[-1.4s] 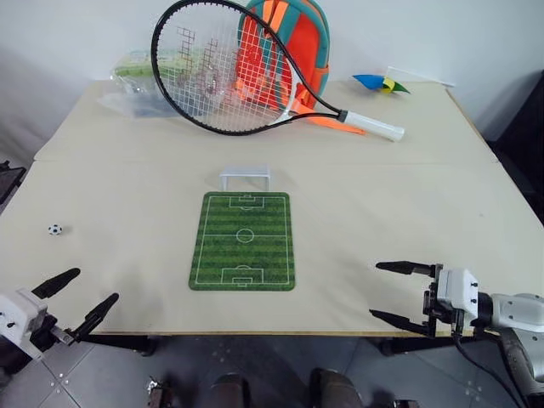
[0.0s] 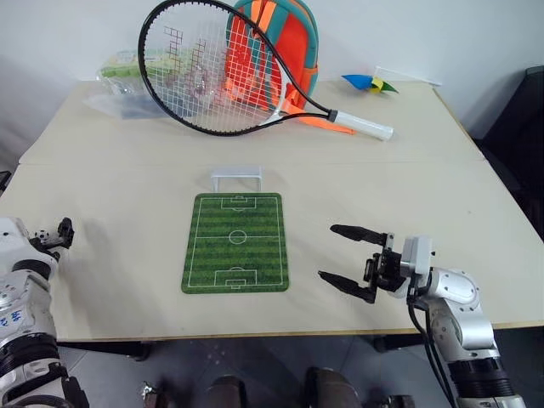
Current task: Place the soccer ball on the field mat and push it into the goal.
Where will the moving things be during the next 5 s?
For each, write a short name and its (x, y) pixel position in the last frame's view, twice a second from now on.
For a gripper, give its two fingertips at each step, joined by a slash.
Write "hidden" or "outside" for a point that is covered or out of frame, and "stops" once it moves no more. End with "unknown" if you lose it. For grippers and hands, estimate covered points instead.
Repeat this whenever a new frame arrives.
small soccer ball: (42, 235) (44, 233) (57, 215) (123, 211) (179, 242) (235, 273) (233, 277) (232, 280) (232, 280) (232, 280) (234, 270)
left gripper: (20, 231)/(67, 219) (32, 232)/(61, 223) (52, 211)/(69, 208) (123, 204)/(136, 210) (182, 234)/(190, 245) (241, 265)/(244, 280) (239, 261)/(243, 286) (237, 256)/(243, 291) (224, 289)/(228, 310) (211, 322)/(212, 330) (231, 285)/(233, 291)
right gripper: (330, 228)/(318, 272) (332, 231)/(319, 275) (334, 235)/(319, 277) (347, 241)/(334, 285) (355, 250)/(345, 296) (364, 259)/(356, 307) (352, 259)/(346, 309) (343, 257)/(338, 305) stops

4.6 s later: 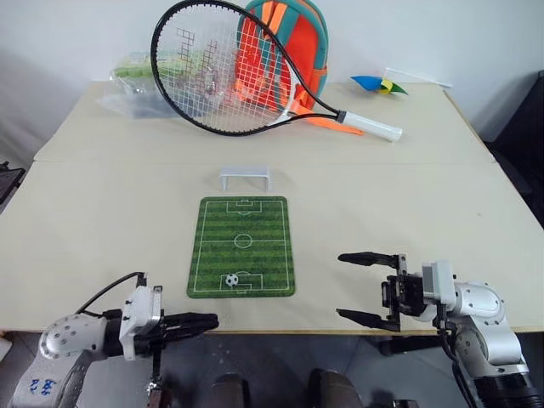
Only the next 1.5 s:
small soccer ball: (232, 280) (235, 261) (236, 209) (231, 174)
left gripper: (217, 316)/(218, 324) (231, 269)/(233, 275) (201, 227)/(205, 232) (156, 236)/(160, 241)
right gripper: (337, 258)/(336, 309) (341, 253)/(333, 303) (356, 227)/(333, 266) (375, 203)/(343, 234)

